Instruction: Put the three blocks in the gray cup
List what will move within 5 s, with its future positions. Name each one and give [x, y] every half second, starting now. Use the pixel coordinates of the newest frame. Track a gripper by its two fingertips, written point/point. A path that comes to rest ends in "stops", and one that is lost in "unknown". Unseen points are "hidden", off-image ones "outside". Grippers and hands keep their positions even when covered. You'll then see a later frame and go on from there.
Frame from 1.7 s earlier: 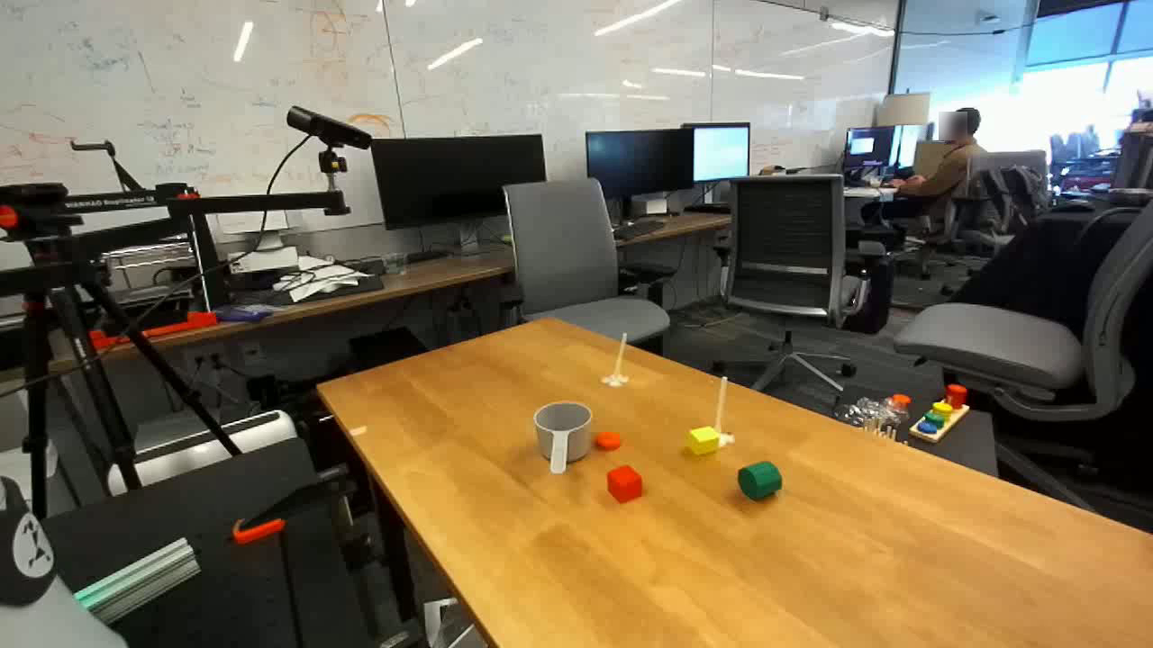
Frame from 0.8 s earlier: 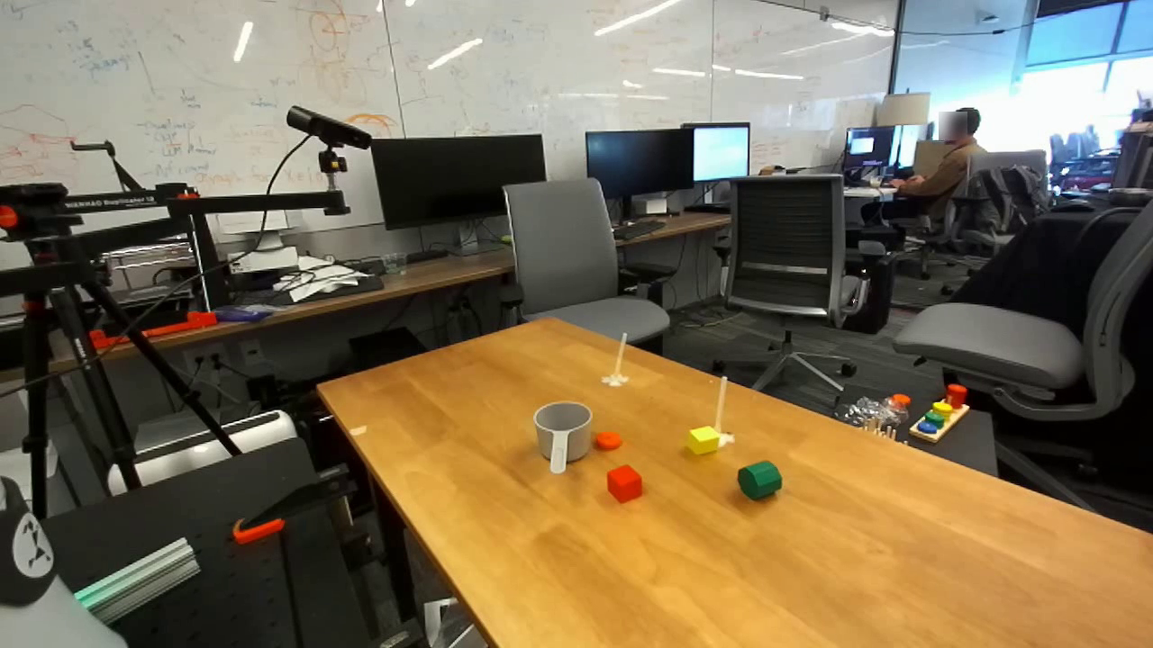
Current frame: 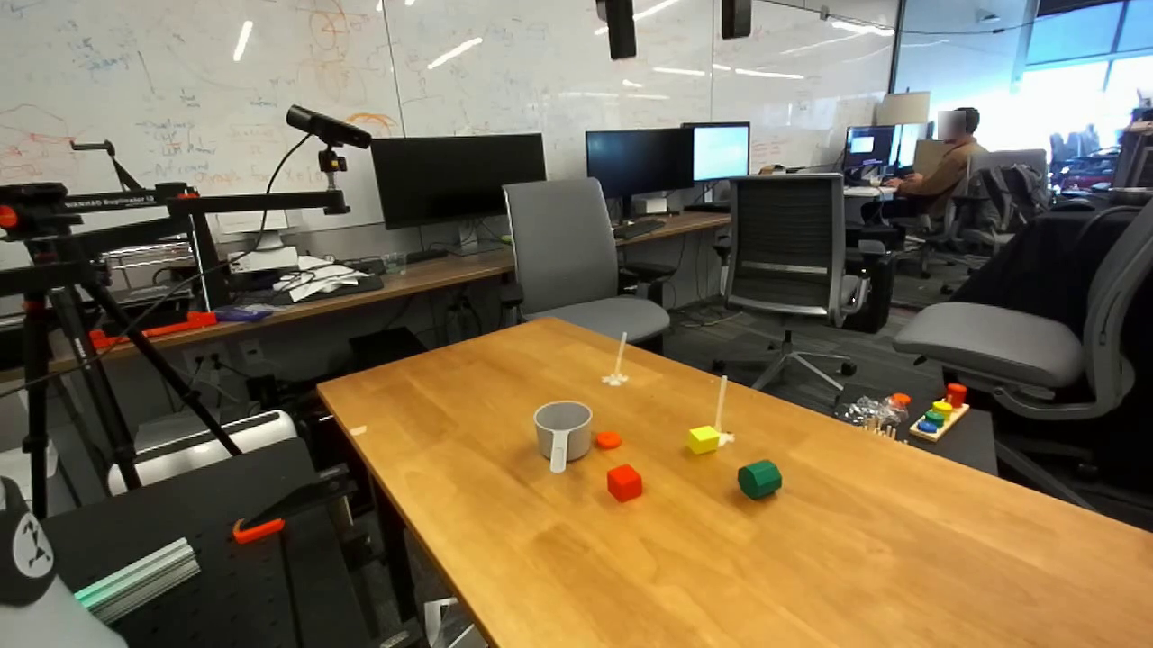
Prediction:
gripper: [738, 38]/[631, 59] [711, 190]/[636, 190] [718, 200]/[648, 199] [752, 265]/[687, 258] [742, 318]/[688, 308] [730, 320]/[680, 311] [762, 379]/[709, 368] [753, 401]/[704, 388] [748, 401]/[703, 388] [735, 414]/[693, 401] [723, 421]/[682, 409]

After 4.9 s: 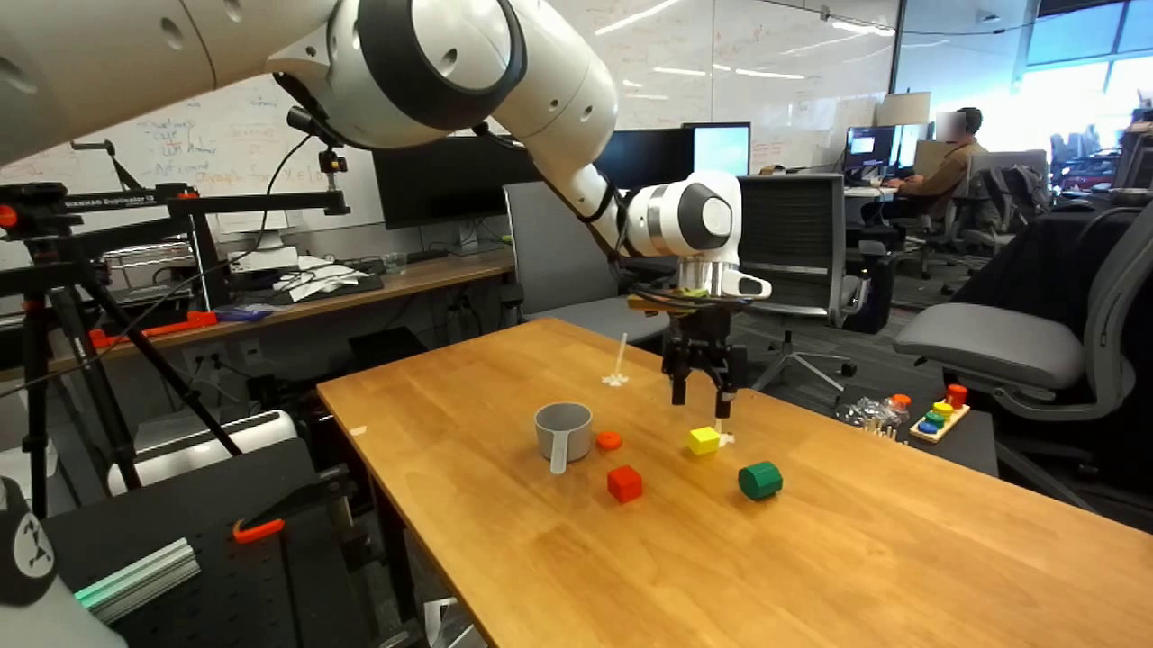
gripper: [722, 419]/[681, 407] [735, 435]/[693, 423] [735, 446]/[693, 434] [713, 451]/[683, 439] [685, 425]/[665, 414] [706, 416]/[663, 391] [728, 438]/[680, 414] [719, 454]/[671, 431] [715, 465]/[681, 448] [710, 459]/[693, 452] [718, 444]/[701, 437]

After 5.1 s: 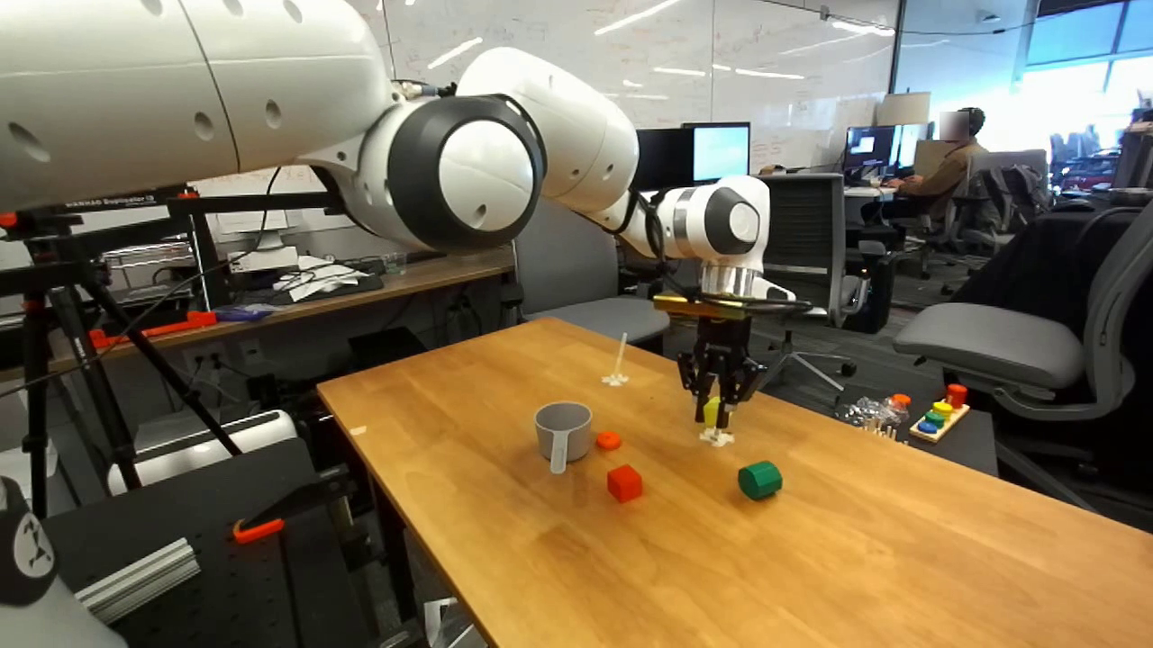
yellow block: [713, 412] [713, 355] [706, 320] [707, 295] [709, 266] [683, 261] [643, 293] [607, 340] [574, 379] [568, 376] [562, 372]
gripper: [722, 430]/[704, 424] [725, 371]/[706, 370] [718, 332]/[699, 332] [719, 313]/[699, 314] [727, 276]/[706, 277] [710, 271]/[686, 271] [636, 304]/[610, 300] [599, 368]/[573, 365] [589, 395]/[564, 395] [575, 388]/[552, 390] [571, 383]/[549, 386]

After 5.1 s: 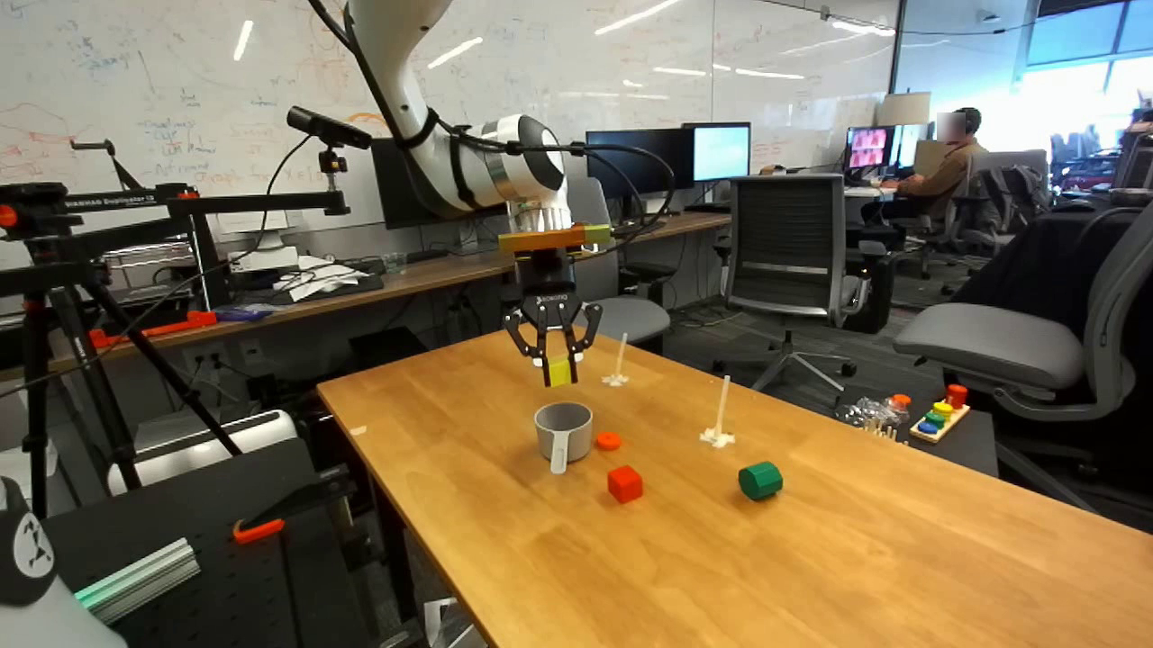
yellow block: [560, 371] [574, 374] [593, 367] [639, 352] [638, 338] [626, 324] [602, 333] [580, 361] [559, 373] [560, 421] [560, 437]
gripper: [573, 382]/[551, 385] [588, 384]/[565, 388] [606, 379]/[584, 383] [655, 367]/[632, 370] [694, 340]/[671, 342] [658, 317]/[637, 318] [614, 347]/[594, 347] [593, 376]/[572, 375] [570, 386]/[549, 385] [584, 383]/[530, 380] [671, 331]/[611, 332]

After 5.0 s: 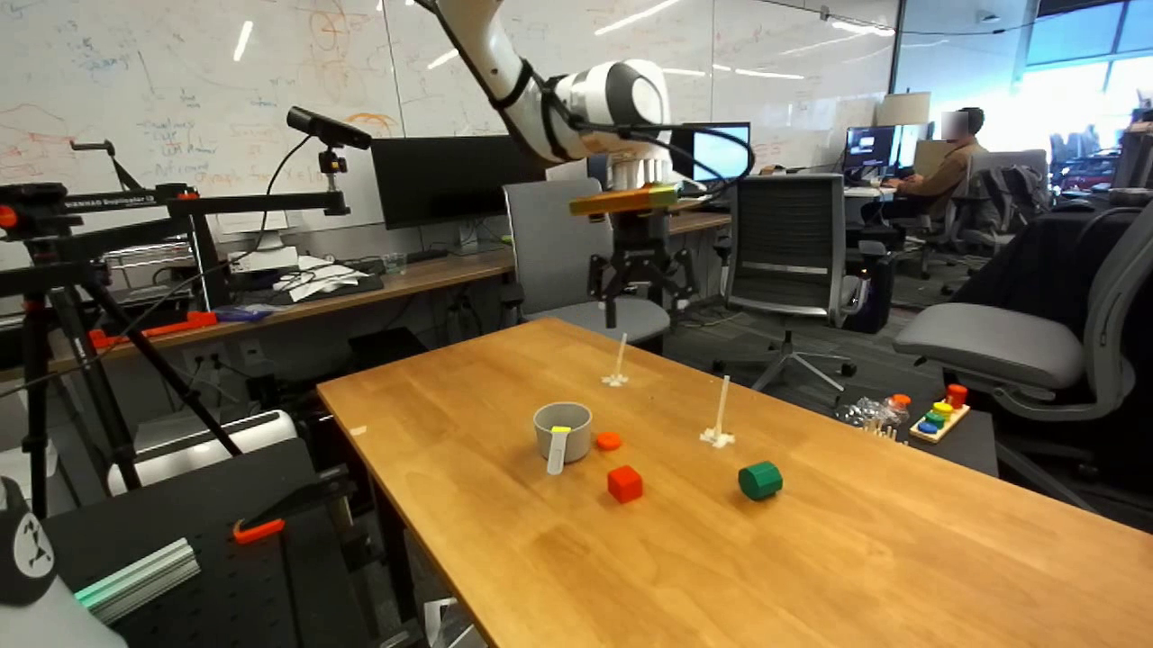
gripper: [671, 331]/[611, 332] [787, 309]/[724, 307] [779, 355]/[733, 339] [779, 356]/[735, 340] [787, 373]/[743, 355] [810, 458]/[764, 428] [778, 503]/[729, 466] [769, 501]/[716, 464] [774, 500]/[720, 464] [773, 510]/[728, 479] [766, 494]/[742, 478]

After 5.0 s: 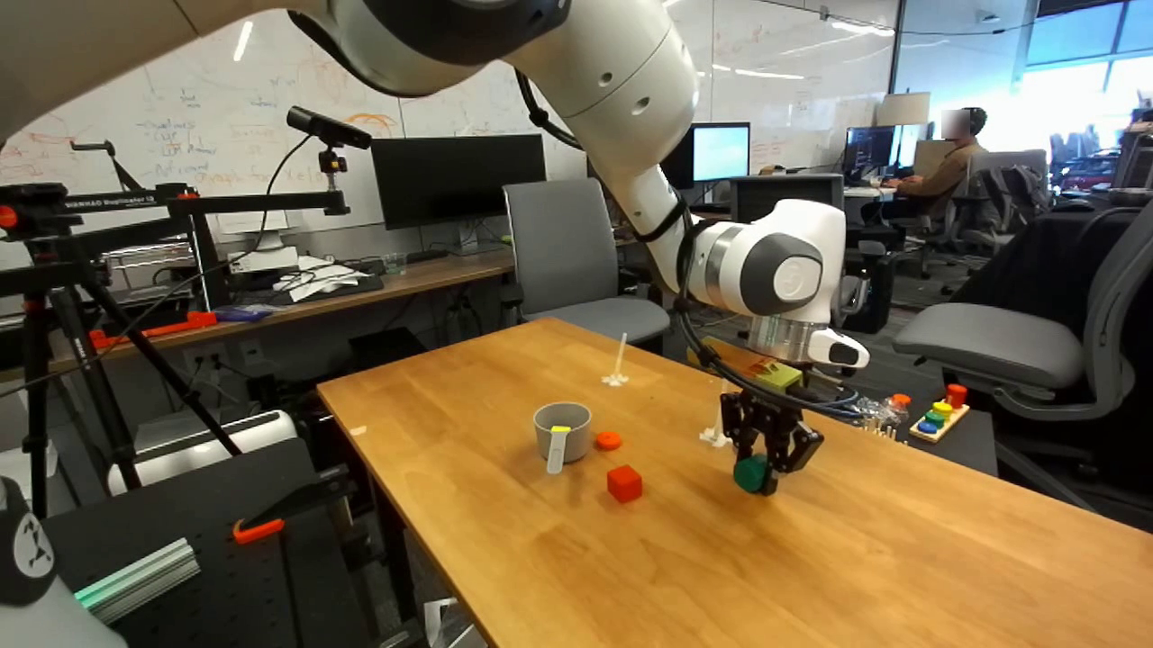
green cylinder block: [755, 473] [694, 456] [633, 439] [600, 426] [585, 417] [563, 415] [546, 415] stops
gripper: [766, 494]/[742, 478] [730, 481]/[707, 466] [638, 459]/[617, 447] [610, 431]/[589, 423] [605, 413]/[582, 406] [576, 428]/[553, 422] [569, 425]/[528, 417] [581, 414]/[531, 404] [651, 415]/[599, 402] [669, 431]/[631, 403] [653, 474]/[625, 440]

